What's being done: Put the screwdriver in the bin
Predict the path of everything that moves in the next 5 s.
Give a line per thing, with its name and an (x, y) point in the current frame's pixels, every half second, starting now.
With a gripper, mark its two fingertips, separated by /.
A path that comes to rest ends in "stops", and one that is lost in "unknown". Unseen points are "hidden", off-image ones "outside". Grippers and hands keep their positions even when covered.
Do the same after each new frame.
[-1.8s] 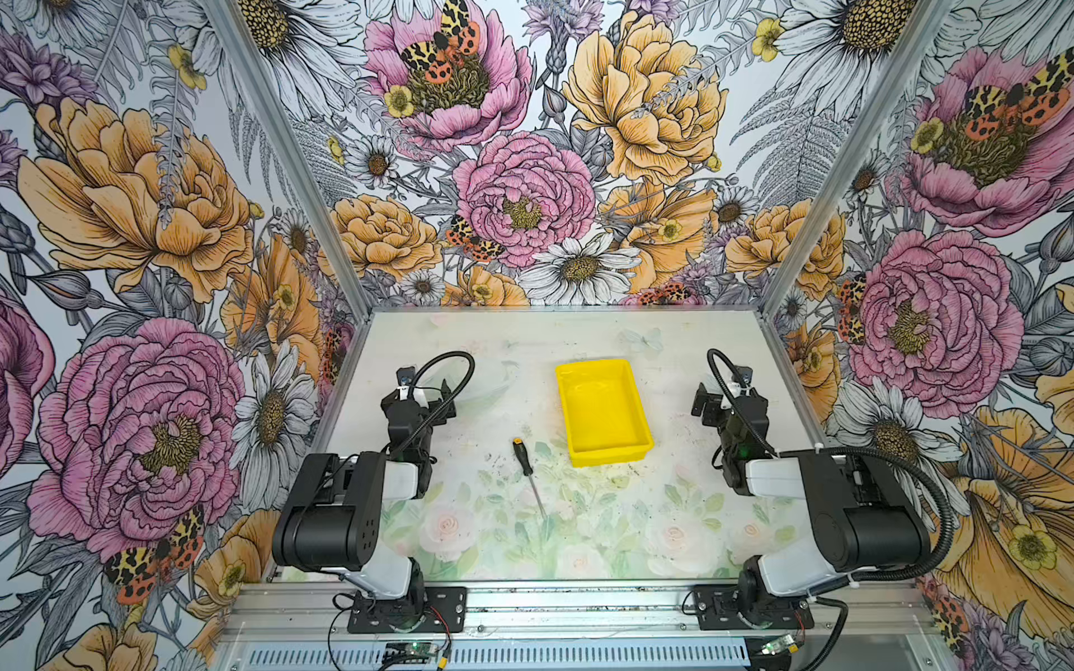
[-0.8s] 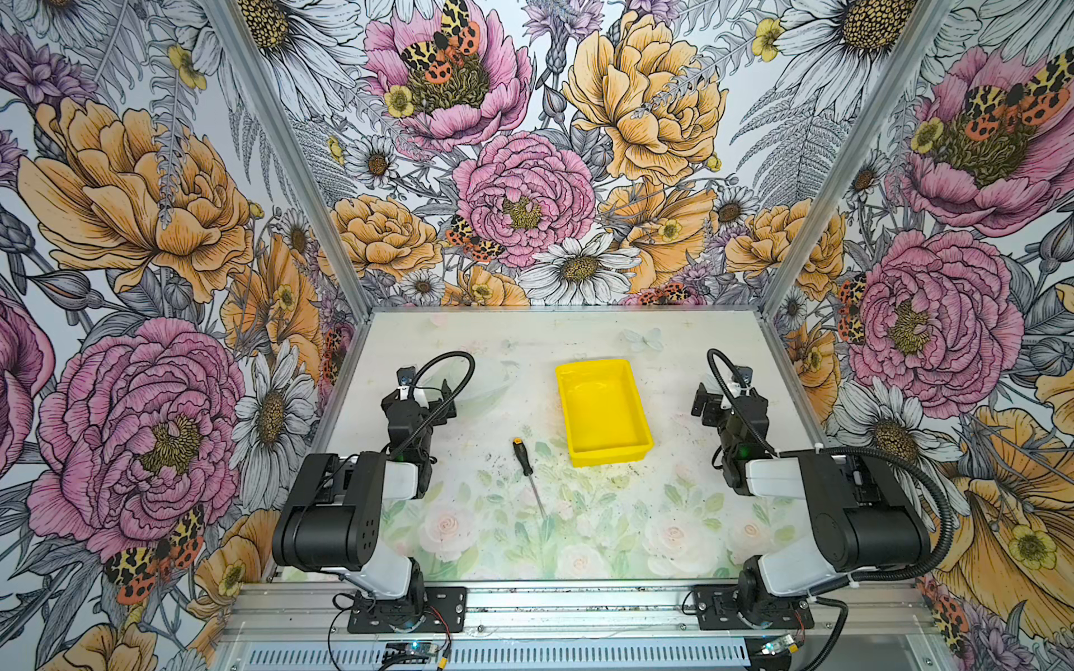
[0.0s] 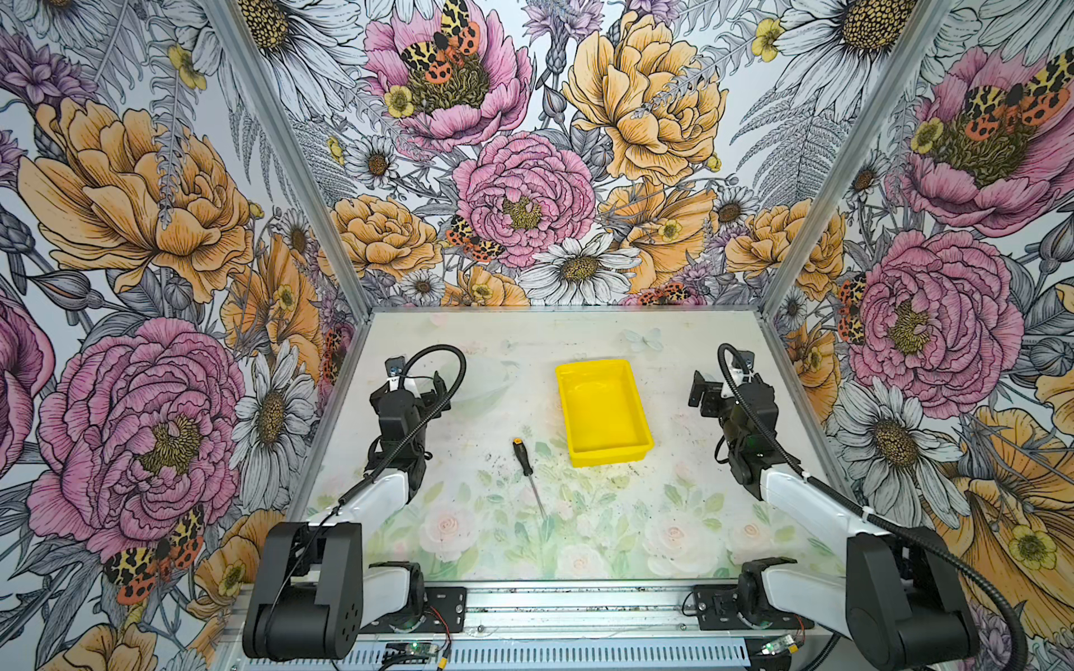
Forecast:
screwdriver with black and yellow handle: (527, 468) (527, 468) (527, 468) (527, 468) (527, 468) (527, 468) (527, 468) (527, 468) (526, 467) (528, 459) (537, 441)
left gripper: (391, 376)/(438, 372) (394, 385)/(442, 382) (423, 405)/(470, 405) (472, 429)/(512, 434) (512, 461)/(542, 476) (512, 453)/(544, 463) (510, 451)/(542, 460) (513, 453)/(538, 459) (517, 455)/(533, 457) (520, 446)/(532, 447) (527, 425)/(541, 427)
right gripper: (696, 372)/(742, 372) (657, 384)/(702, 380) (613, 414)/(653, 399) (592, 461)/(626, 436) (599, 488)/(629, 460) (599, 495)/(628, 466) (599, 495)/(628, 466) (600, 491)/(629, 463) (604, 484)/(633, 458) (610, 475)/(640, 451) (614, 470)/(645, 446)

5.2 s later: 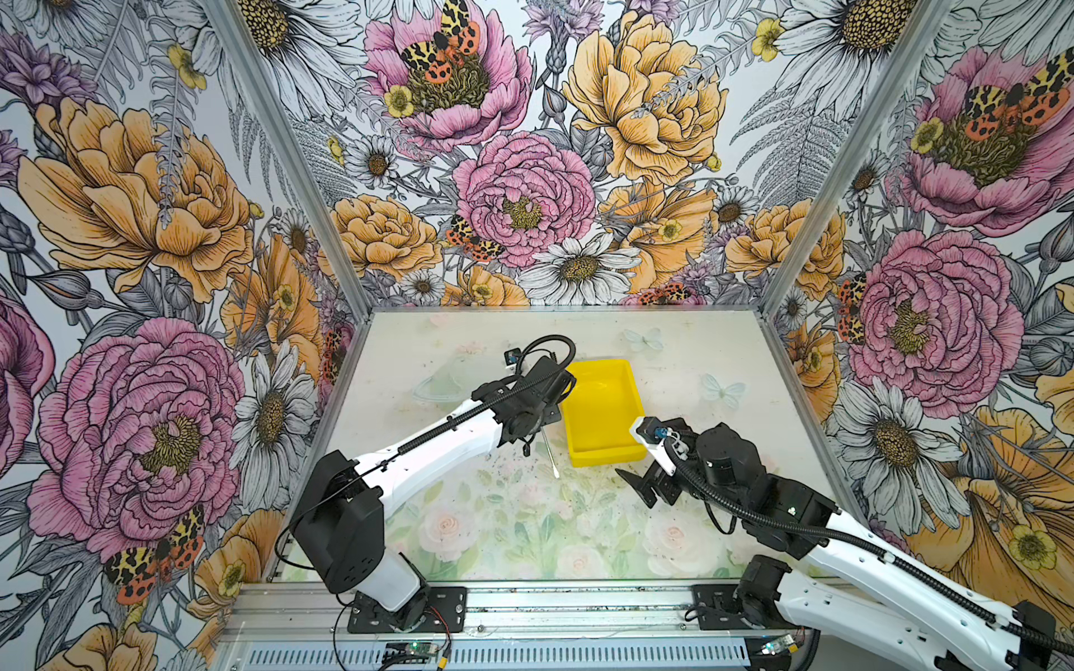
screwdriver with black and yellow handle: (542, 431) (565, 410) (588, 404) (597, 407) stops
left gripper: (532, 416)/(545, 418) (555, 395)/(569, 397) (579, 390)/(593, 392) (589, 395)/(602, 396) (586, 402)/(600, 404) (584, 406)/(598, 407) (581, 404)/(604, 408) (582, 393)/(610, 400) (551, 391)/(585, 400) (489, 389)/(528, 395) (418, 384)/(462, 386)
right gripper: (614, 470)/(646, 445) (629, 454)/(663, 433) (642, 442)/(680, 427) (644, 440)/(683, 427) (645, 442)/(683, 428) (646, 443)/(685, 429) (648, 444)/(686, 431) (656, 441)/(696, 431) (665, 434)/(707, 427) (679, 420)/(723, 415) (701, 402)/(746, 402)

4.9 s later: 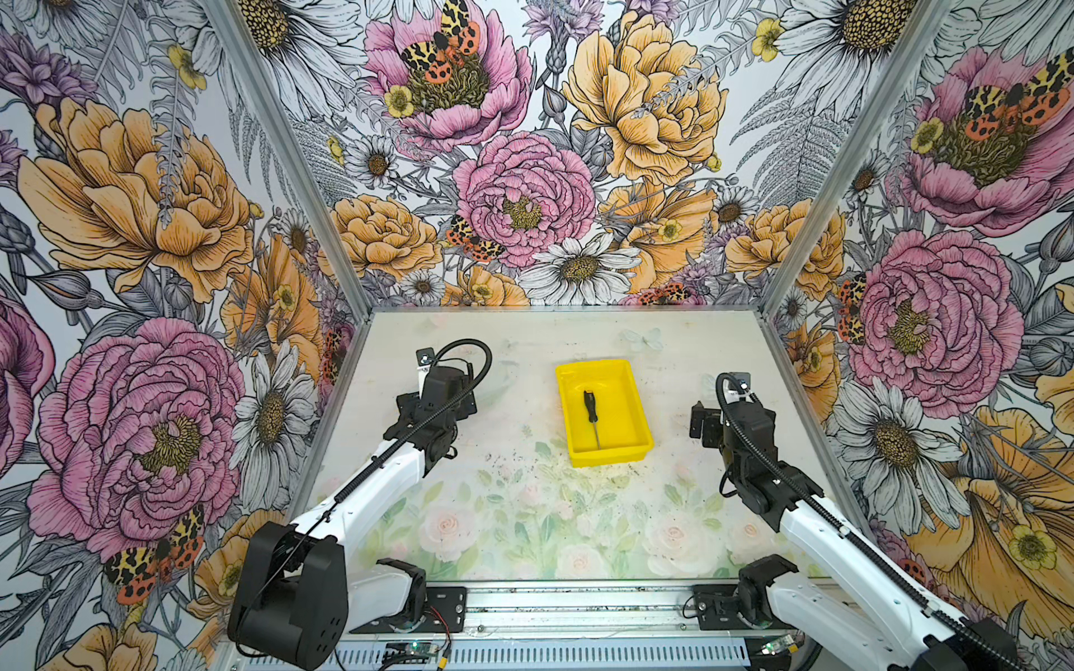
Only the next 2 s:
left gripper: (421, 382)/(465, 384) (399, 398)/(443, 398) (401, 384)/(443, 383) stops

